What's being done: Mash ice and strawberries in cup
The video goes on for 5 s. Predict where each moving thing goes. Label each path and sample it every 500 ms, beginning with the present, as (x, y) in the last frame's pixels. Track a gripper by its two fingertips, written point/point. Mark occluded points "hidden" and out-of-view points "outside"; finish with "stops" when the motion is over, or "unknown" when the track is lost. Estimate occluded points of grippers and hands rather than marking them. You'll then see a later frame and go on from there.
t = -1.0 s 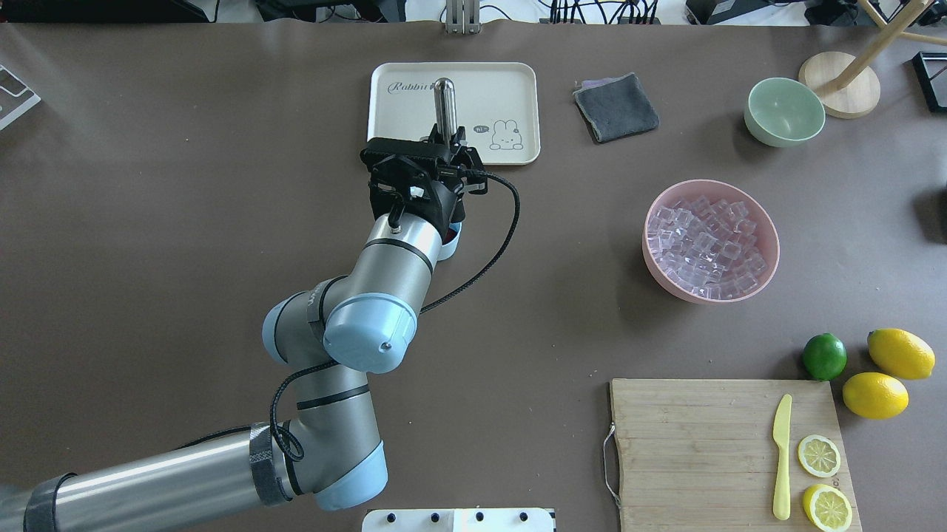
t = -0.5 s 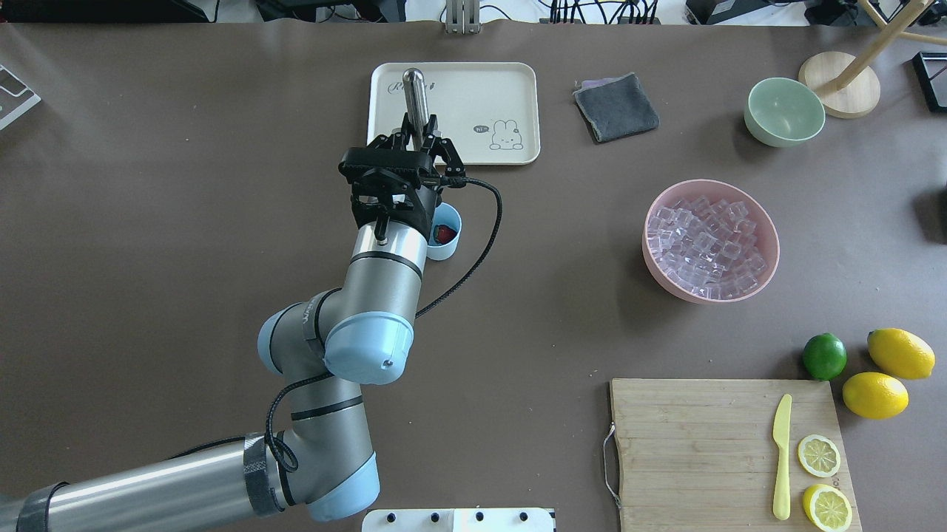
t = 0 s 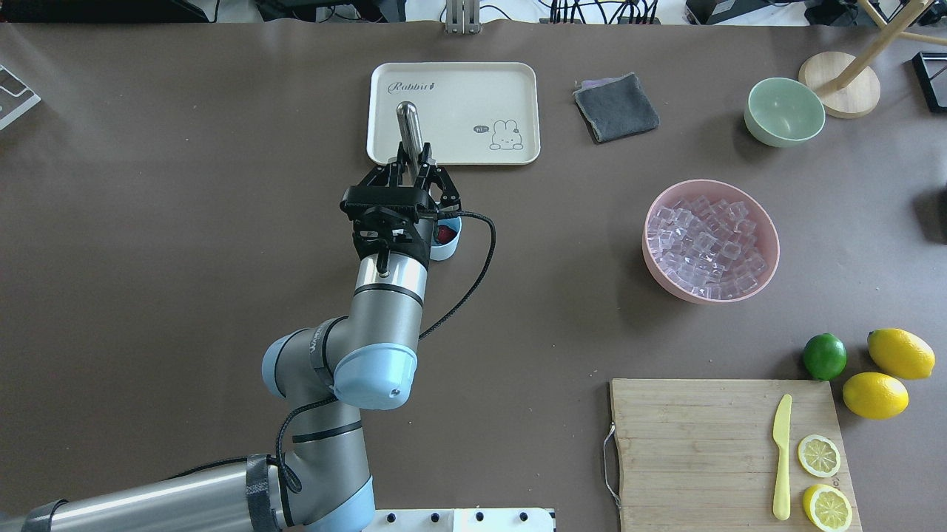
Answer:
steel muddler with black tip: (416, 167) (419, 160) (422, 153) (423, 156) (422, 169) (423, 177) (426, 154) (332, 151) (198, 189) (78, 253) (53, 294)
robot's left gripper: (407, 145)/(427, 146) (406, 175)/(425, 175) (414, 139)/(436, 141) (417, 139)/(438, 141) (416, 158)/(436, 159) (412, 168)/(432, 169) (420, 138)/(441, 140) (369, 97)/(390, 101) (216, 161)/(232, 164) (76, 235)/(91, 237) (15, 276)/(44, 279)

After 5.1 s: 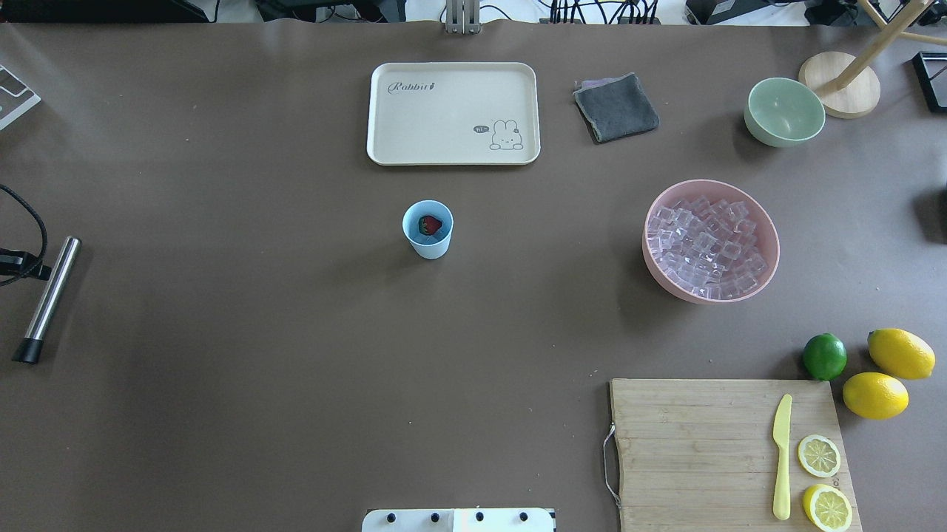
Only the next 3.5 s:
steel muddler with black tip: (49, 300) (33, 297) (17, 293) stops
robot's left gripper: (12, 276)/(46, 280) outside/(40, 220) outside outside outside outside outside outside

